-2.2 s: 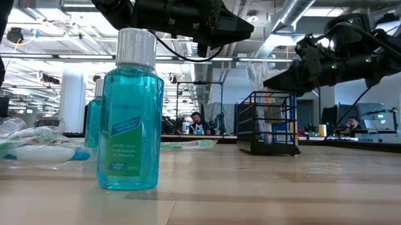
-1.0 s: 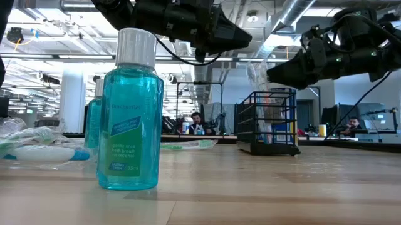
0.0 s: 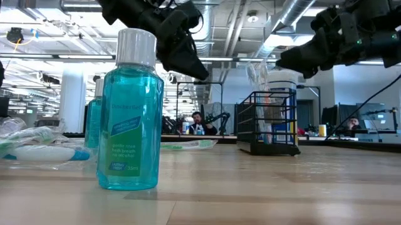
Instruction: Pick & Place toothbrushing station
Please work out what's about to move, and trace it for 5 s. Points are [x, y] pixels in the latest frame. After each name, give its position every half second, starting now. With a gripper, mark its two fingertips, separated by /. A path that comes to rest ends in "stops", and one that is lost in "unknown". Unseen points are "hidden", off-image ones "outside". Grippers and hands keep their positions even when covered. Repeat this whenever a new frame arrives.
green toothbrush in clear wrapper: [180, 146] [180, 146] [180, 146] [179, 146] [177, 145] [178, 145] [178, 146] [179, 143] [189, 132] [200, 83] [212, 36]
robot's left gripper: [205, 80]/[206, 78] [185, 102]/[186, 102] [163, 128]/[163, 128] [146, 143]/[146, 144] [148, 139]/[149, 139] [148, 138]/[148, 137] [145, 149]/[145, 150] [146, 149]/[146, 149] [165, 137]/[165, 137] [180, 93]/[180, 93] [201, 47]/[201, 46]
robot's right gripper: [278, 56]/[275, 63] [280, 49]/[275, 56] [279, 50]/[275, 55] [279, 50]/[275, 55] [279, 50]/[275, 55] [279, 49]/[275, 55] [279, 50]/[275, 55] [279, 50]/[275, 55] [279, 49]/[275, 55] [279, 48]/[275, 54] [272, 33]/[269, 40]

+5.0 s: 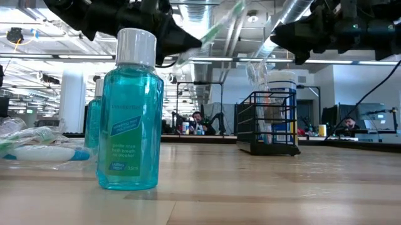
green toothbrush in clear wrapper: [213, 32] [227, 30] [236, 31] [238, 31] [238, 32] [251, 32] [268, 32] [278, 47] [274, 60] [272, 76] [269, 88]
robot's left gripper: [202, 45]/[202, 45] [219, 44]/[219, 43] [229, 46]/[230, 45] [229, 46]/[230, 45] [229, 47]/[230, 44] [227, 44]/[228, 40] [223, 44]/[225, 39] [223, 44]/[225, 39] [222, 47]/[224, 42] stops
robot's right gripper: [272, 32]/[268, 39] [262, 23]/[259, 30] [249, 14]/[246, 22] [249, 10]/[247, 15] [248, 13]/[248, 14] [254, 16]/[254, 16] [273, 20]/[273, 20] [280, 33]/[280, 33] [276, 42]/[276, 42] [272, 51]/[272, 51] [265, 66]/[265, 66]

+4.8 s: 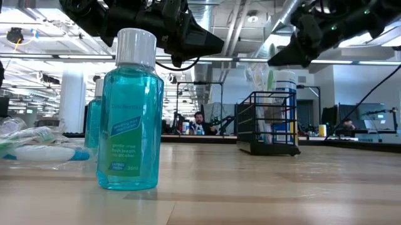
green toothbrush in clear wrapper: [270, 85] [267, 92] [268, 98] stops
robot's left gripper: [222, 49]/[224, 44] [222, 49]/[223, 45] [222, 49]/[223, 45] [222, 49]/[223, 45] [222, 50]/[223, 45] [221, 52]/[223, 47] [220, 56]/[222, 52] [199, 66]/[200, 63] [158, 85]/[160, 83] [136, 103]/[139, 102] [127, 110]/[131, 110]
robot's right gripper: [268, 64]/[268, 64] [263, 72]/[263, 72] [263, 79]/[263, 79] [264, 81]/[265, 82] [264, 78]/[264, 80] [264, 74]/[265, 78] [269, 52]/[269, 57] [273, 32]/[272, 39] [282, 10]/[277, 19] [281, 14]/[275, 22] [280, 15]/[275, 24]

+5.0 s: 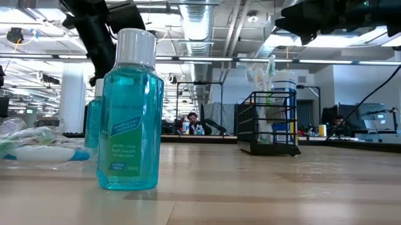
pale toothbrush in clear wrapper: hidden hidden hidden hidden hidden hidden hidden [135, 117] [170, 81] [188, 67] [209, 67]
robot's left gripper: [127, 110]/[131, 110] [118, 127]/[123, 126] [121, 134]/[127, 134] [122, 137]/[128, 138] [123, 137]/[130, 138] [123, 145]/[128, 146] [127, 146]/[127, 146] [161, 112]/[162, 112] [191, 69]/[191, 69] [206, 42]/[206, 42] [214, 44]/[214, 44]

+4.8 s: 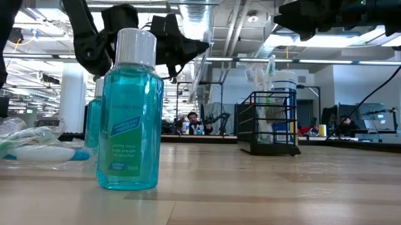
pale toothbrush in clear wrapper: [200, 69] [222, 65] [237, 64] [242, 64] [244, 65] [245, 72] [246, 77] [247, 85] [248, 100] stops
robot's left gripper: [209, 45]/[209, 45] [229, 42]/[229, 42] [243, 44]/[244, 44] [246, 42]/[246, 41] [251, 47]/[252, 47] [253, 48]/[253, 48] [251, 56]/[252, 56] [253, 62]/[254, 61] [252, 61]/[254, 57] [235, 45]/[237, 41] [198, 55]/[198, 50]
robot's right gripper: [278, 12]/[273, 20] [278, 12]/[273, 20] [277, 13]/[273, 20] [273, 21]/[270, 27] stops

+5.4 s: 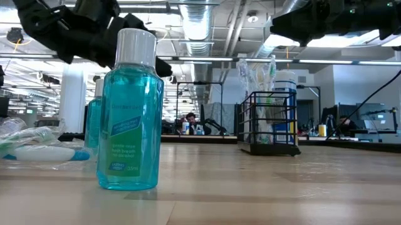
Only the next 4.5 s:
robot's left gripper: [172, 73]/[171, 69] [146, 98]/[146, 94] [110, 118]/[112, 113] [76, 120]/[79, 115] [68, 122]/[67, 118] [72, 125]/[71, 122] [49, 132]/[45, 133] [62, 130]/[56, 130] [63, 130]/[57, 131] [81, 131]/[73, 131]

